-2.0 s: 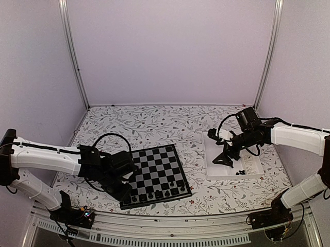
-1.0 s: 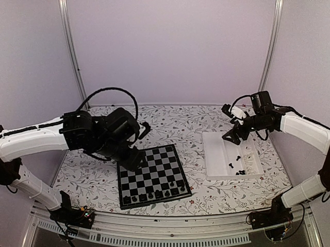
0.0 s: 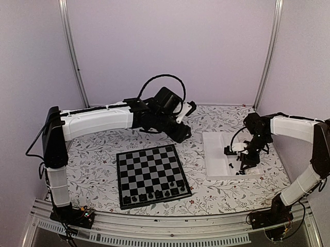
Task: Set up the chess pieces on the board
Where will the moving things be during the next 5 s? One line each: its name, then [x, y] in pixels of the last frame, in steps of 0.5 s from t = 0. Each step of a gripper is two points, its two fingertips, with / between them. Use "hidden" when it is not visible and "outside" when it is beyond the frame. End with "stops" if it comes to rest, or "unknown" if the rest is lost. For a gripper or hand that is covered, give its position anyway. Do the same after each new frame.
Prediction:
black chess pawn: [241, 172] [241, 174] hidden hidden hidden hidden hidden hidden [235, 162] [235, 162] [232, 156]
black chess pawn: [243, 172] [244, 172] [243, 167] [242, 163] [242, 163] [242, 163] [242, 163] hidden hidden [242, 165] [242, 165]
black chess pawn: [237, 173] [237, 175] [237, 175] [237, 175] [237, 175] [237, 175] [237, 175] [237, 177] hidden [236, 162] [236, 162]
black chess pawn: [238, 158] hidden hidden [229, 154] stops
robot's left gripper: [180, 128]/[189, 136] [178, 129]/[188, 137] [178, 133]/[187, 140] [177, 138]/[186, 145] [175, 140]/[185, 147] [176, 139]/[185, 146] [175, 139]/[185, 146] [175, 139]/[185, 146] [175, 140]/[185, 147] [176, 141]/[185, 147] [191, 136]/[199, 140]
robot's right gripper: [242, 169]/[241, 161] [242, 174]/[241, 165] [237, 164]/[237, 157] [237, 164]/[237, 157] [234, 162]/[235, 156] [234, 165]/[235, 161] [236, 166]/[237, 161] [238, 179]/[238, 172] [237, 168]/[238, 165] [236, 162]/[237, 160] [232, 155]/[233, 154]

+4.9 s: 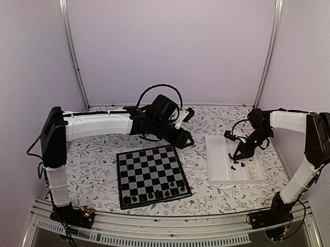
black chess pawn: [233, 159] [226, 143] [226, 142] [226, 141] [227, 140] [224, 140] [194, 150] [159, 169] [154, 181] [156, 184] [157, 186]
robot's left gripper: [184, 138]/[193, 143] [208, 137]/[214, 136] [223, 138]/[226, 137] [225, 139]/[227, 138] [225, 139]/[226, 139] [224, 139]/[224, 139] [190, 145]/[191, 145] [153, 171]/[154, 172] [154, 181]/[155, 182] [157, 182]/[158, 184] [158, 184]/[160, 186]
robot's right gripper: [234, 159]/[235, 157] [229, 143]/[229, 142] [228, 142]/[228, 141] [227, 141]/[227, 140] [227, 141]/[227, 139] [227, 140]/[227, 136] [229, 137]/[230, 132] stops

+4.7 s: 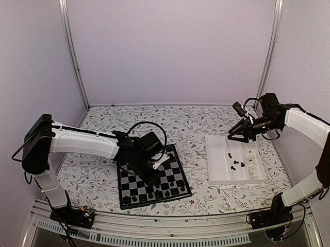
robot's left gripper: [158, 183]/[159, 185] [158, 185]/[160, 187] [156, 183]/[161, 187] [169, 157]/[175, 163] [186, 137]/[193, 142] [183, 146]/[190, 151] [182, 145]/[190, 151] [182, 147]/[190, 152] [182, 148]/[190, 154] stops
robot's right gripper: [229, 137]/[230, 133] [229, 138]/[230, 133] [230, 139]/[231, 134] [235, 149]/[238, 146] [239, 161]/[242, 157] [237, 162]/[239, 158] [231, 166]/[233, 162] [232, 165]/[234, 160] [239, 161]/[242, 158] [238, 165]/[242, 161] [235, 166]/[238, 163]

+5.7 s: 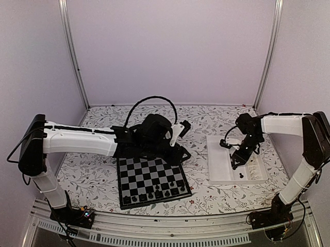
black chess pawn: [241, 175] [243, 174] [244, 174] [245, 176] [246, 176] [241, 168] [222, 147] [194, 149] [174, 162] [167, 160] [167, 161]
black chess pawn: [233, 164] [233, 164] [235, 166] [238, 168] stops
robot's left gripper: [182, 151]/[190, 157] [184, 153]/[192, 159] [185, 153]/[193, 158] [185, 153]/[193, 158] [185, 153]/[193, 159] [184, 152]/[192, 159] [184, 148]/[193, 154] [172, 133]/[182, 139] [155, 126]/[166, 131] [146, 126]/[157, 131] [144, 128]/[155, 133]
robot's right gripper: [234, 166]/[237, 162] [236, 170]/[239, 165] [240, 175]/[243, 170] [245, 178]/[248, 172] [247, 177]/[248, 175] [242, 167]/[243, 166] [220, 143]/[220, 143] [193, 148]/[192, 147] [173, 162]/[173, 161] [166, 158]/[166, 157] [165, 161]/[166, 159]

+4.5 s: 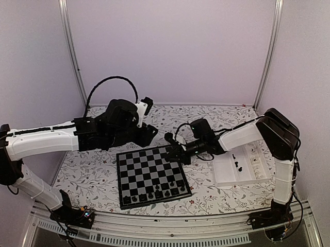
robot's left gripper: [146, 126]/[157, 131] [144, 128]/[155, 133] [147, 134]/[158, 139] [162, 148]/[170, 153] [164, 155]/[171, 159] [165, 157]/[169, 160] [165, 160]/[167, 161] [156, 166]/[157, 167] [150, 182]/[151, 183] [150, 187]/[151, 188] [148, 186]/[152, 189]
robot's right gripper: [166, 159]/[166, 158] [165, 162]/[166, 159] [172, 148]/[173, 143] [211, 132]/[214, 123] [218, 129]/[221, 121] [218, 131]/[220, 122] [218, 132]/[220, 123] [217, 133]/[220, 125] stops

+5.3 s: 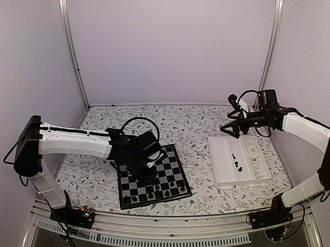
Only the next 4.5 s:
black chess pawn: [240, 169] [240, 169] [240, 169] [240, 169] [240, 169] [241, 169] [243, 166] [244, 163] hidden hidden
robot's left gripper: [148, 179]/[154, 183] [155, 152]/[162, 157] [152, 154]/[159, 158] [152, 153]/[159, 157] [153, 154]/[159, 158] [153, 156]/[160, 160] [154, 157]/[160, 161] [155, 158]/[161, 162] [156, 154]/[162, 158] [161, 148]/[168, 151]
robot's right gripper: [221, 129]/[228, 117] [239, 143]/[245, 138] [241, 164]/[246, 160] [239, 170]/[244, 166] [237, 169]/[242, 166] [242, 170]/[247, 165] [244, 169]/[247, 166] [244, 163]/[247, 160] [231, 149]/[233, 145] [195, 151]/[196, 145]

